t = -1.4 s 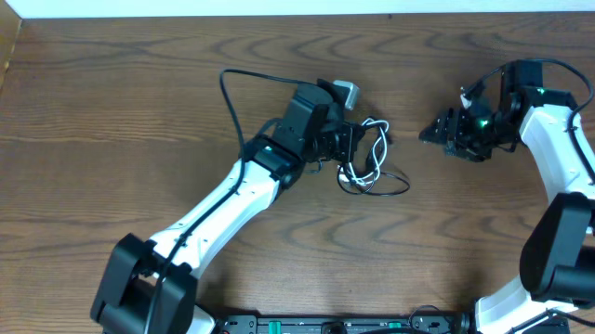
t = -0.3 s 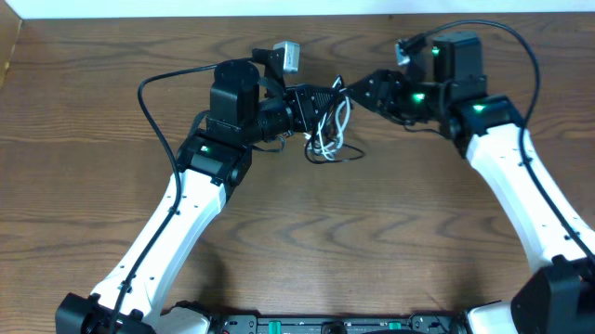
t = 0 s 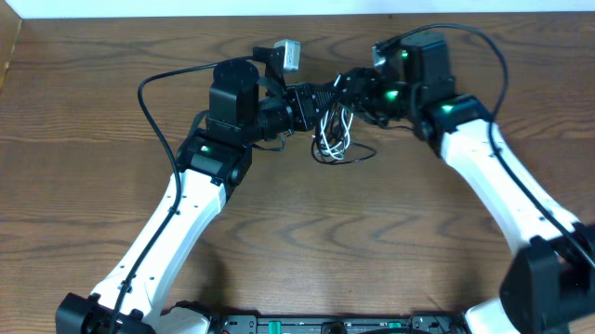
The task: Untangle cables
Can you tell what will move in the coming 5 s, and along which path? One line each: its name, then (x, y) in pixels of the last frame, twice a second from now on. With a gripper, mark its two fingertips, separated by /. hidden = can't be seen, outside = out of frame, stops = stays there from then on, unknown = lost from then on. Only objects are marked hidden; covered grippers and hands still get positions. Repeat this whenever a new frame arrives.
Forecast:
white cable: (335, 124) (358, 133) (381, 142) (403, 150) (377, 176) (377, 175) (374, 173) (355, 166) (337, 160) (342, 156) (335, 154)
black cable: (339, 136) (359, 140) (380, 143) (400, 147) (381, 178) (381, 175) (378, 172) (363, 160) (348, 148) (342, 161) (334, 170)
black cable: (331, 128) (354, 135) (377, 142) (401, 148) (378, 179) (378, 178) (374, 175) (355, 166) (335, 156) (341, 157) (336, 155)
robot's left gripper: (338, 91)/(339, 90) (285, 62)/(287, 62) (269, 111)/(270, 110) (297, 121)/(300, 121) (293, 120)/(304, 120) (342, 136)/(361, 147) (350, 149)/(365, 161) (351, 154)/(353, 155) (353, 120)/(354, 121) (351, 117)/(352, 118) (347, 126)/(349, 126)
robot's right gripper: (324, 89)/(338, 99) (355, 125)/(355, 125) (426, 93)/(426, 93) (396, 129)/(397, 129) (371, 135)/(405, 141) (421, 125)/(455, 139) (421, 134)/(455, 148) (419, 143)/(452, 157) (403, 140)/(430, 146) (371, 134)/(395, 133) (350, 141)/(368, 139)

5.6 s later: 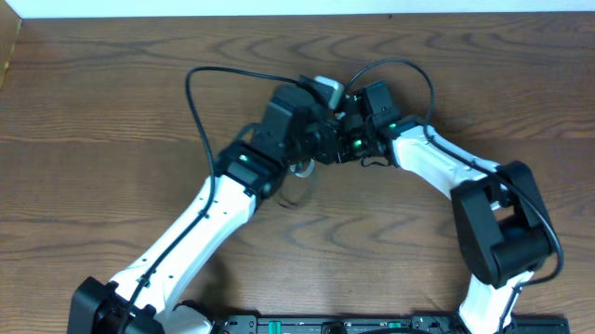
white cable: (311, 156) (330, 119) (344, 108) (402, 124) (387, 120) (394, 117) (370, 135) (301, 139) (286, 138) (297, 135) (297, 138)
black cable: (311, 167) (337, 135) (398, 121) (403, 148) (402, 145) (398, 147) (379, 161) (324, 155) (314, 155) (327, 158) (323, 159)
black cable: (317, 154) (342, 114) (402, 108) (428, 128) (420, 126) (418, 126) (368, 113) (304, 119) (292, 118) (305, 113) (302, 112)
robot's left gripper: (340, 122)/(341, 123) (290, 106)/(291, 106) (259, 116)/(260, 116) (206, 130)/(214, 130) (287, 103)/(314, 115) (371, 101)/(390, 123) (327, 79)/(328, 79) (250, 98)/(252, 98) (293, 77)/(294, 77) (309, 56)/(311, 57) (313, 44)/(314, 44)
robot's right gripper: (324, 149)/(328, 147) (364, 143)/(364, 143) (411, 118)/(411, 118) (429, 128)/(429, 128) (417, 128)/(417, 128) (411, 130)/(411, 130) (407, 138)/(407, 138) (444, 154)/(444, 154) (419, 120)/(436, 124) (354, 100)/(372, 106) (333, 120)/(349, 128)

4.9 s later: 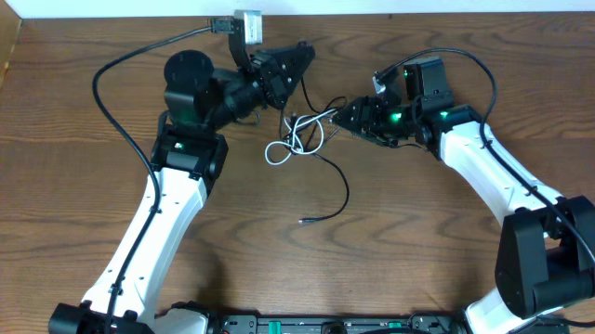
white cable: (297, 136) (294, 144) (292, 148) (314, 158) (386, 165) (382, 149) (373, 122) (380, 132) (382, 131) (382, 130) (370, 125)
black cable: (324, 158) (319, 162) (317, 164) (337, 167) (409, 163) (400, 151) (390, 119) (389, 128) (388, 129) (383, 131) (365, 137)
black cable: (303, 111) (298, 114) (297, 115) (294, 111) (280, 103) (264, 146) (288, 162) (290, 161) (284, 158) (281, 157) (290, 160)
robot's left gripper: (312, 49)/(314, 49) (311, 40)/(312, 40) (305, 41)/(306, 41) (294, 36)/(295, 36) (185, 41)/(187, 40) (205, 92)/(206, 91) (260, 105)/(294, 110) (334, 97)/(359, 116) (376, 110)/(391, 126) (381, 114)/(389, 123) (379, 114)/(381, 115)
robot's right gripper: (334, 119)/(350, 128) (332, 119)/(347, 125) (316, 126)/(328, 134) (326, 138)/(326, 138) (435, 138)/(435, 138) (414, 92)/(414, 92) (404, 79)/(404, 79) (403, 83)/(403, 83) (400, 86)/(400, 86) (397, 88)/(397, 88) (410, 94)/(426, 101)

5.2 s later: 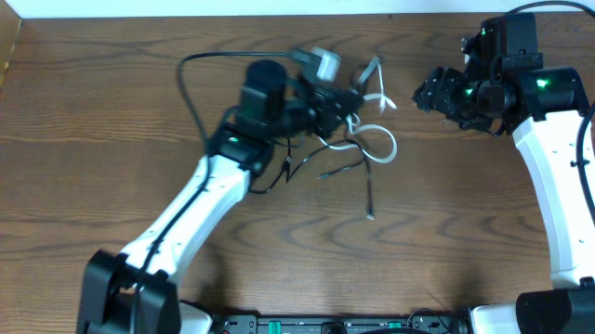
white cable: (366, 123) (338, 110) (342, 108) (345, 112) (343, 125) (340, 138) (339, 138) (337, 136) (336, 140) (334, 150) (336, 156)
black cable: (359, 139) (340, 126) (343, 126) (342, 124) (337, 127) (333, 130) (335, 127) (337, 124) (342, 131) (336, 140) (338, 145)
black cable: (293, 161) (284, 155) (283, 151) (282, 149) (284, 151) (285, 153) (285, 152) (284, 151) (284, 152) stops
robot's left gripper: (360, 96)/(361, 97) (326, 70)/(327, 68) (321, 58)/(322, 57) (268, 41)/(268, 40) (282, 48)/(282, 47) (334, 71)/(335, 70) (335, 72)/(336, 71) (337, 75)/(337, 73) (338, 77)/(339, 75) (338, 78)/(339, 76) (340, 83)/(340, 82)
robot's right gripper: (416, 96)/(450, 109) (369, 117)/(395, 110) (380, 137)/(405, 143) (439, 157)/(468, 165) (424, 149)/(455, 158) (368, 104)/(391, 83) (340, 115)/(351, 95) (344, 107)/(351, 96) (346, 95)/(346, 95) (330, 104)/(342, 84) (334, 94)/(352, 72)

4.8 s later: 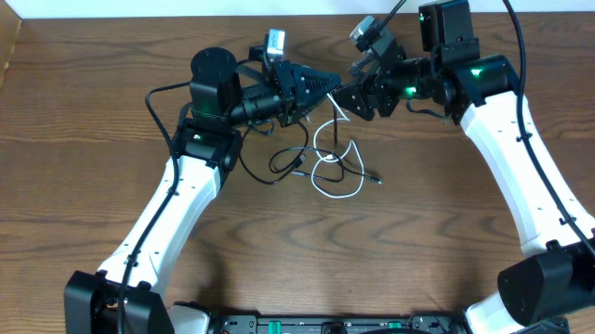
white cable: (336, 156) (336, 158) (336, 164) (336, 160) (342, 158) (341, 164) (341, 168) (342, 173) (340, 164) (337, 152) (316, 147)
black cable: (338, 145) (337, 147) (338, 153) (342, 134) (350, 143) (350, 153) (353, 157) (364, 161) (406, 156) (456, 148) (567, 91)
robot's left gripper: (340, 82)/(340, 81) (340, 86)/(340, 85) (344, 98)/(345, 97) (340, 97)/(343, 92) (324, 115)/(333, 109) (330, 124)/(348, 121) (346, 122)/(366, 125) (374, 129)/(390, 138) (363, 148)/(364, 148) (298, 106)/(300, 106) (268, 103)/(270, 103)
robot's right gripper: (333, 97)/(351, 74) (332, 94)/(345, 74) (337, 106)/(343, 84) (352, 95)/(352, 95) (370, 95)/(370, 95) (373, 108)/(373, 108) (387, 113)/(387, 113) (389, 115)/(389, 115) (400, 111)/(400, 111) (577, 101)/(577, 101) outside

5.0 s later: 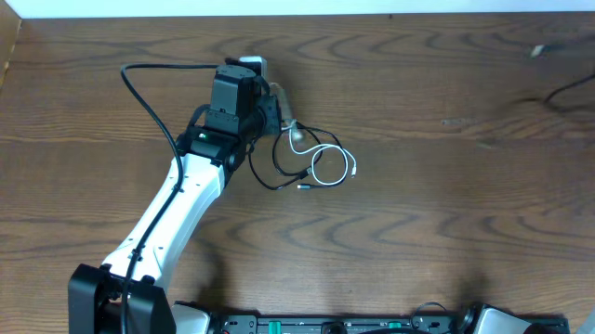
white cable: (316, 147) (316, 148) (317, 148) (318, 148) (301, 104) (247, 125) (242, 116) (245, 103) (256, 123) (323, 92) (493, 81)
black cable: (567, 91) (561, 114) (555, 85) (551, 103) (550, 110) stops
robot's left gripper: (268, 103)/(270, 103) (269, 112)/(270, 112) (282, 119)/(283, 119) (284, 120)/(286, 120) (295, 12)/(297, 13) outside outside outside outside (218, 0)/outside (226, 43)/(254, 29)
robot's right gripper: outside outside outside (566, 54)/outside (455, 56)/(471, 62) (397, 79)/(413, 76) (319, 105)/(317, 78) (254, 113)/(242, 77) (230, 96)/(229, 87) (321, 37)/(321, 37) outside

